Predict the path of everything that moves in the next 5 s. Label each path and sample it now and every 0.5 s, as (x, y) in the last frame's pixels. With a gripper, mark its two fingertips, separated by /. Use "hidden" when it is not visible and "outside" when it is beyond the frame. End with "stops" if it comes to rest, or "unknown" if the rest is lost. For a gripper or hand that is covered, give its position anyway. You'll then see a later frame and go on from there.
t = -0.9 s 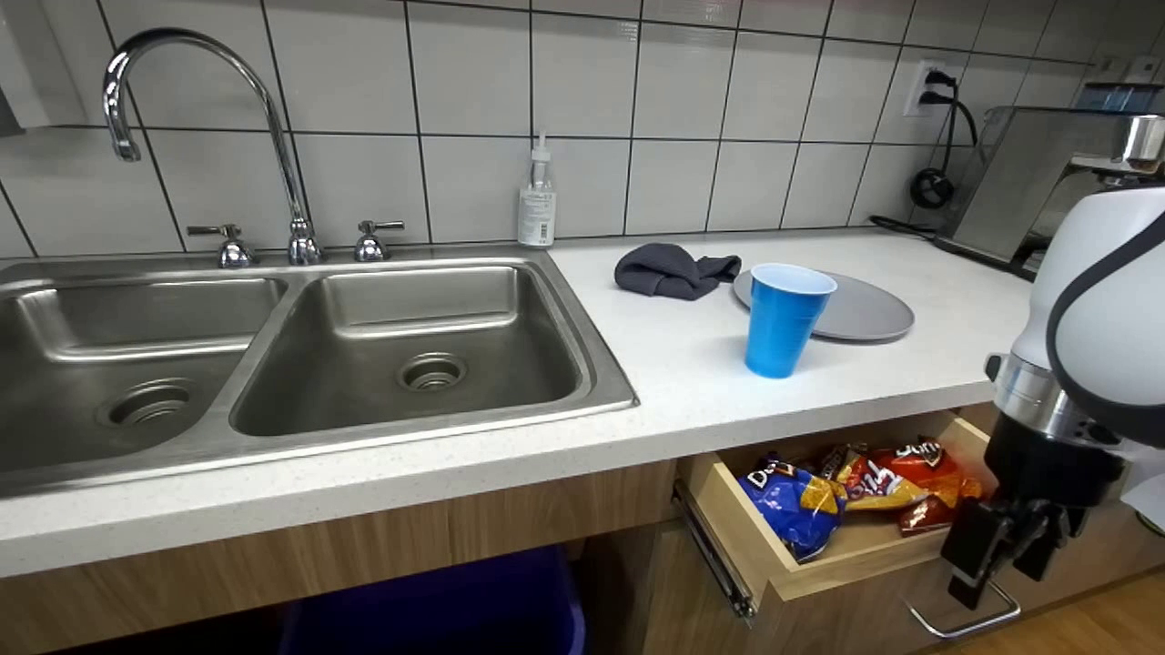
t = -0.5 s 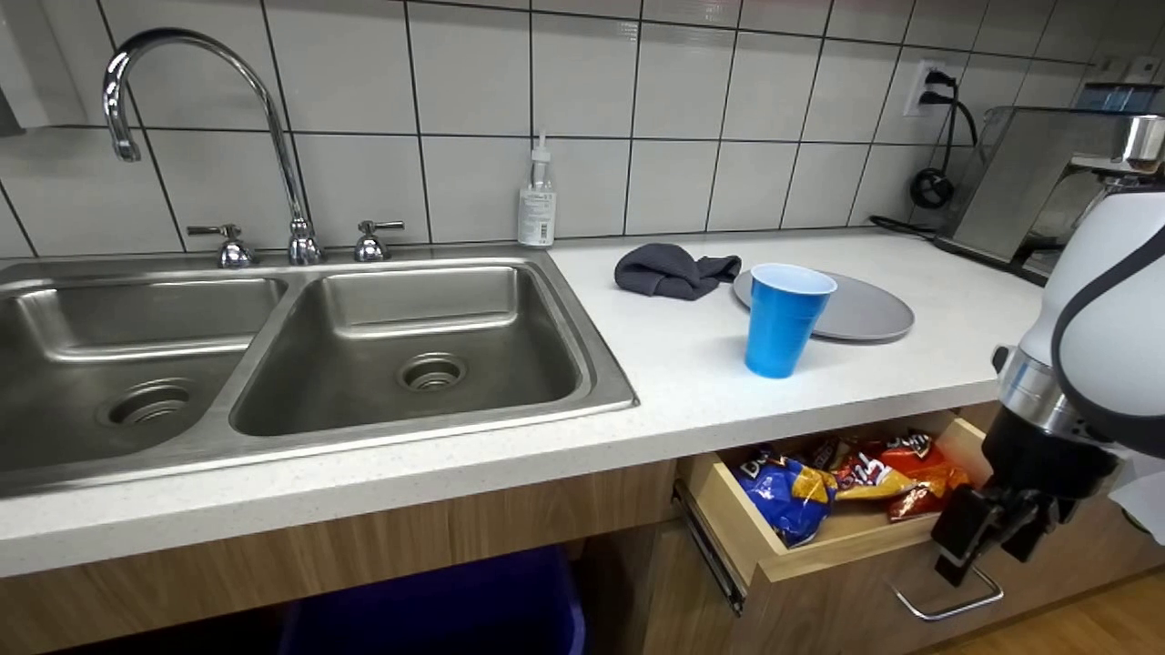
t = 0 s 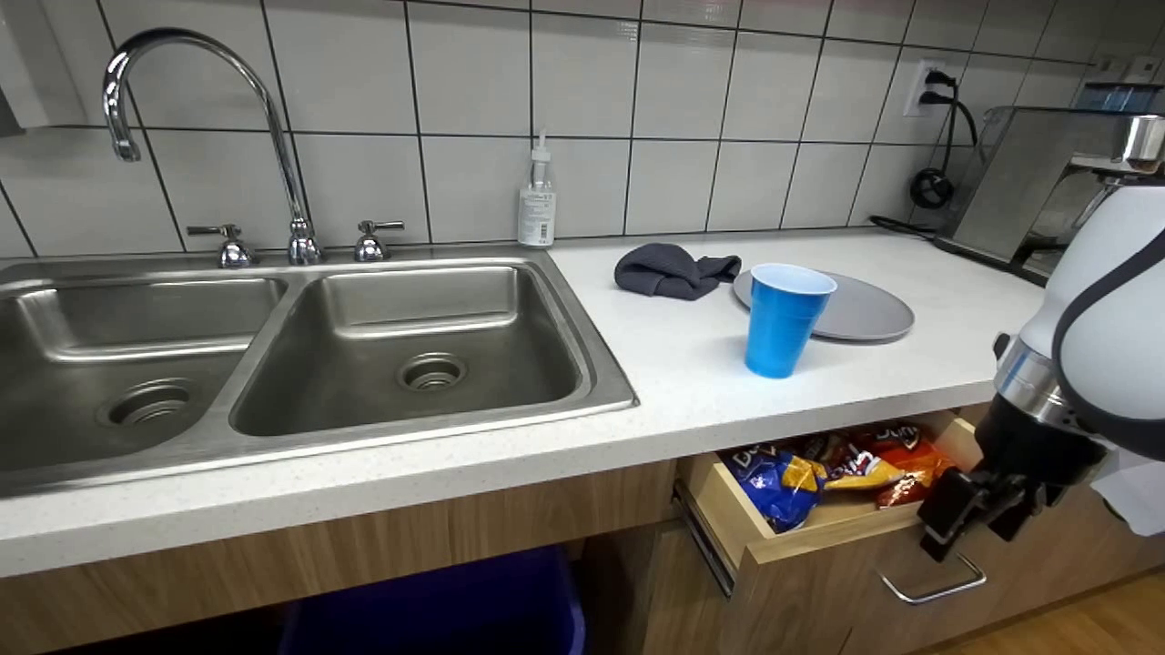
wooden drawer with metal handle: (861, 517) (858, 513) (852, 507) (846, 500) (841, 495) (836, 490) stops
gripper: (992, 532)/(934, 555) (987, 522)/(928, 543) (972, 498)/(915, 519) (952, 474)/(896, 494) (936, 460)/(882, 479) (926, 448)/(873, 467) (922, 442)/(870, 461) (927, 444)/(879, 468) (939, 447)/(889, 470) (946, 439)/(892, 460) (933, 408)/(874, 425)

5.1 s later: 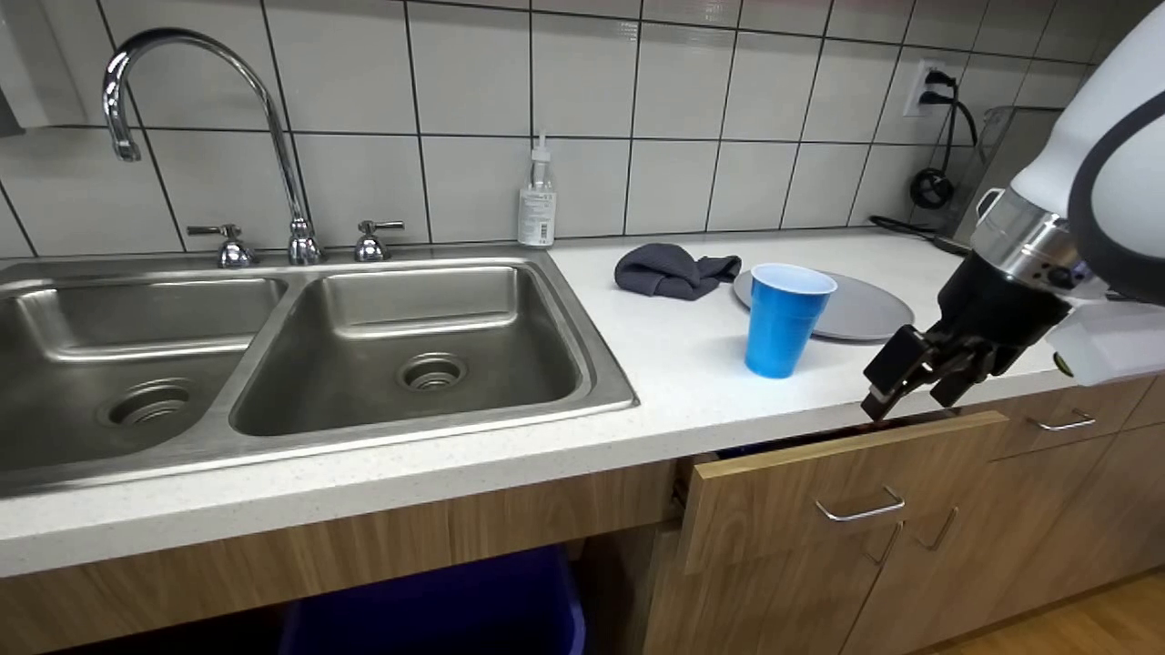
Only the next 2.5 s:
gripper: (933, 397)/(872, 413) (956, 363)/(893, 374) (1000, 347)/(939, 356) (1016, 351)/(955, 358) stops

